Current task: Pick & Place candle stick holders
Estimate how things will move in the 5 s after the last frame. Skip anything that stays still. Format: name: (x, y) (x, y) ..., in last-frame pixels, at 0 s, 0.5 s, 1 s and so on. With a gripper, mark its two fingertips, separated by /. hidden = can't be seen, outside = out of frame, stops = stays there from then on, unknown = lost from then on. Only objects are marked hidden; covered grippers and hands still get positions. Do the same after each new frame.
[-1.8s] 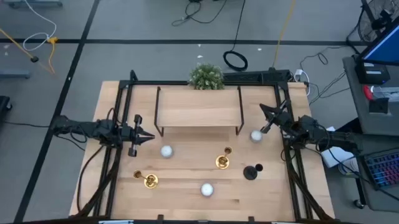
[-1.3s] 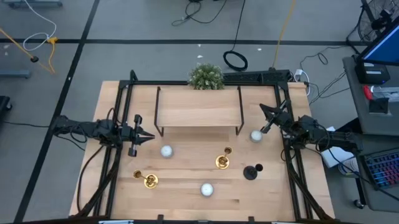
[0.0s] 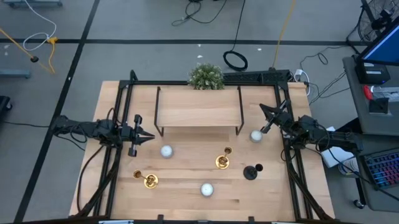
robot's left gripper: (155, 137)/(154, 138) (155, 137)/(154, 138) (155, 137)/(154, 138) (155, 137)/(154, 138) (155, 137)/(154, 138) (155, 137)/(154, 138) (155, 130)/(155, 131) (155, 130)/(155, 131) (154, 128)/(154, 131) (149, 128)/(148, 136) (151, 154)/(148, 159)
robot's right gripper: (259, 106)/(259, 106) (259, 106)/(259, 106) (259, 106)/(259, 106) (259, 106)/(259, 106) (259, 106)/(259, 106) (259, 106)/(259, 106) (260, 106)/(260, 106) (261, 105)/(261, 105) (262, 103)/(262, 103) (256, 119)/(257, 116) (251, 132)/(250, 123)

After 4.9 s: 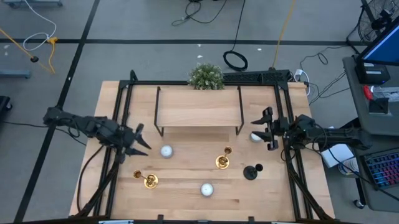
gold candlestick holder: (147, 179) (147, 179) (147, 179) (147, 179) (147, 178) (150, 176) (155, 162) (163, 138) (166, 114) (166, 99) (165, 93)
robot's left gripper: (151, 150)/(148, 156) (147, 165)/(143, 170) (147, 173)/(143, 178) (148, 178)/(143, 183) (150, 176)/(147, 180) (150, 177)/(149, 178) (154, 170)/(153, 170) (166, 136)/(166, 136) (168, 105)/(168, 105) (167, 93)/(167, 93) (165, 86)/(165, 86)
robot's right gripper: (252, 132)/(250, 124) (251, 131)/(250, 123) (250, 131)/(249, 124) (250, 131)/(249, 124) (250, 131)/(249, 124) (250, 131)/(249, 124) (250, 128)/(250, 120) (250, 127)/(250, 120) (250, 127)/(250, 120) (250, 127)/(250, 120) (250, 124)/(251, 116)

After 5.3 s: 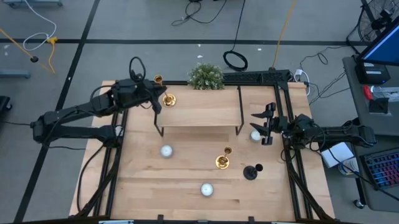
gold candlestick holder: (224, 159) (224, 159) (224, 159) (224, 159) (224, 159) (224, 159) (224, 159) (223, 158) (221, 154) (215, 145) (208, 108)
robot's left gripper: (166, 87)/(167, 88) (165, 86)/(166, 88) (163, 85)/(166, 89) (160, 97)/(162, 103) (164, 118)/(163, 124) stops
robot's right gripper: (250, 124)/(251, 117) (250, 124)/(251, 117) (250, 124)/(251, 117) (249, 125)/(250, 117) (239, 141)/(238, 133) (230, 155)/(227, 147) (225, 159)/(222, 152) (223, 156)/(223, 155) (223, 147)/(223, 146) (216, 138)/(216, 138) (209, 101)/(209, 100)

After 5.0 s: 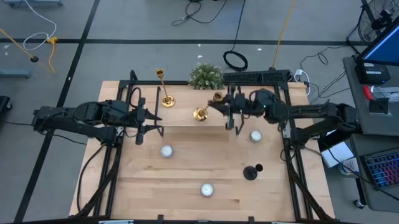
gold candlestick holder: (208, 108) (197, 90) stops
black candlestick holder: (252, 172) (252, 172) (252, 172) (252, 172) (252, 172) (252, 172) (252, 172) (252, 172) (252, 172) (251, 172) (240, 169)
robot's right gripper: (209, 101)/(209, 100) (197, 84)/(197, 83) (196, 84)/(196, 83) (196, 85)/(196, 83) (196, 90)/(198, 83) (217, 115)/(217, 106) (252, 145)/(251, 138) (262, 166)/(262, 159) (252, 173)/(250, 167) (250, 175)/(249, 172) (237, 169)/(237, 169)

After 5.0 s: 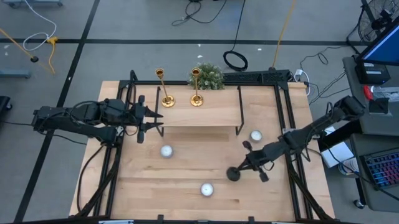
black candlestick holder: (240, 169) (225, 136) (223, 99) (224, 90) (224, 90) (224, 90) (221, 91) (221, 91) (221, 91) (223, 91) (226, 91)
robot's left gripper: (163, 117)/(163, 123) (163, 117)/(163, 123) (163, 117)/(163, 123) (163, 117)/(163, 123) (163, 117)/(163, 123) (163, 117)/(163, 123) (163, 117)/(163, 123) (163, 121)/(163, 127) (167, 140)/(166, 146) (166, 149)/(165, 155) (163, 158)/(162, 163)
robot's right gripper: (237, 169)/(237, 169) (225, 134)/(225, 133) (224, 93)/(224, 93) (223, 89)/(223, 89) (225, 90)/(225, 90) (225, 91)/(226, 89) (224, 93)/(227, 87) (223, 103)/(225, 97) (222, 117)/(222, 111) (221, 124)/(221, 118) (220, 124)/(220, 117)

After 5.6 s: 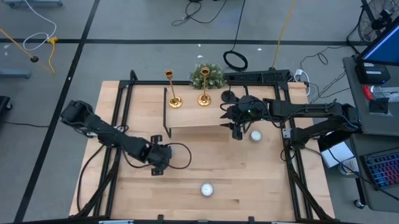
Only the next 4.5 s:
white candle: hidden hidden hidden hidden (181, 136) (179, 116) stops
robot's left gripper: (165, 153)/(165, 158) (167, 153)/(167, 158) (168, 157)/(168, 160) (175, 159)/(175, 159) (180, 142)/(180, 142) (180, 125)/(180, 125) (175, 124)/(175, 124) (176, 120)/(175, 123) (176, 120)/(175, 124) (175, 136)/(174, 140)
robot's right gripper: (220, 124)/(220, 117) (220, 124)/(220, 117) (220, 124)/(220, 117) (220, 124)/(220, 117) (220, 124)/(220, 118) (218, 126)/(218, 120) (217, 126)/(217, 119) (217, 125)/(217, 119) (217, 134)/(216, 127) (222, 167)/(219, 160)

